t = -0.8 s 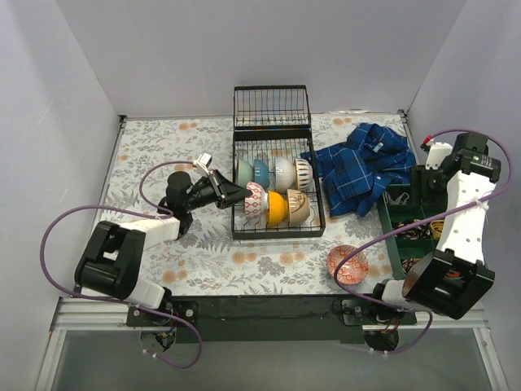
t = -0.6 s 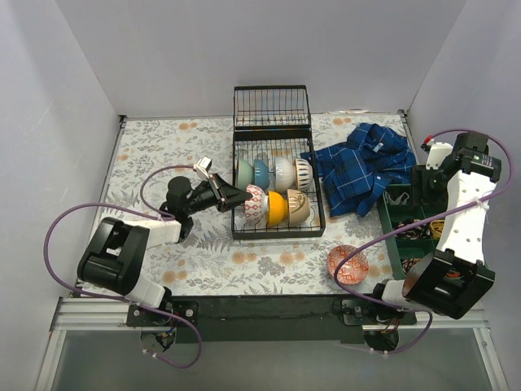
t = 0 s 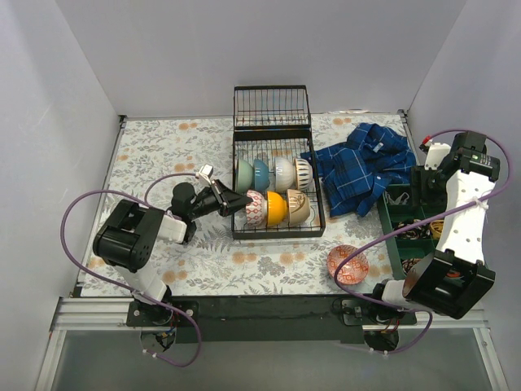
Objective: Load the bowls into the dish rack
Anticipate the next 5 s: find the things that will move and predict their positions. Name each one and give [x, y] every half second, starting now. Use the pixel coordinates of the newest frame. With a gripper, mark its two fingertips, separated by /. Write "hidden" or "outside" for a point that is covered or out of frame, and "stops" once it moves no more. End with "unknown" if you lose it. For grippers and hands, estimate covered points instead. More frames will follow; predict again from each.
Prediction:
blue zigzag bowl with orange interior: [348, 264] [348, 264] [348, 264] [348, 264] [348, 264] [348, 264] [348, 262] [349, 245] [350, 225] [296, 190] [241, 179]
robot's left gripper: [252, 200]/[253, 199] [253, 200]/[253, 198] [249, 204]/[252, 197] [231, 186]/[242, 181] [295, 210]/[289, 236] [333, 258]/[319, 278] [339, 277]/[328, 290] [340, 280]/[339, 282] [346, 247]/[345, 249] [255, 154]/[257, 155] [234, 173]/[235, 172]
robot's right gripper: [411, 207]/[430, 207] [410, 209]/[429, 208] [406, 212]/[425, 211] [405, 211]/[424, 211] [409, 190]/[429, 190] [415, 183]/[437, 184] [418, 186]/[440, 189] [416, 190]/[438, 194] [415, 188]/[437, 192] [414, 189]/[434, 193] [419, 196]/[439, 200]

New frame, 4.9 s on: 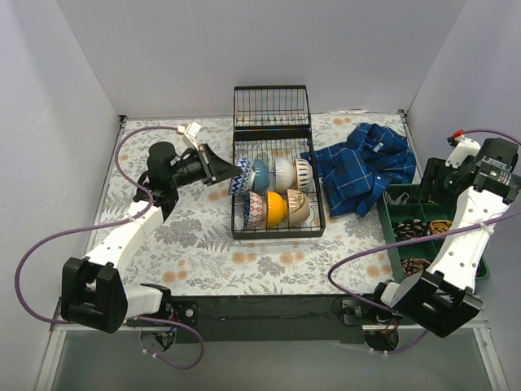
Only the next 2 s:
blue zigzag bowl with orange interior: [241, 177] [238, 196] [238, 206] [241, 210] [243, 210]
robot's left gripper: [242, 170]/[242, 169] [234, 184]/[235, 183] [235, 195]/[235, 193] [236, 198]/[238, 187] [197, 157]/[218, 154]
robot's right gripper: [416, 195]/[436, 199] [423, 199]/[443, 202] [425, 200]/[445, 204] [421, 200]/[441, 203] [403, 199]/[430, 201]

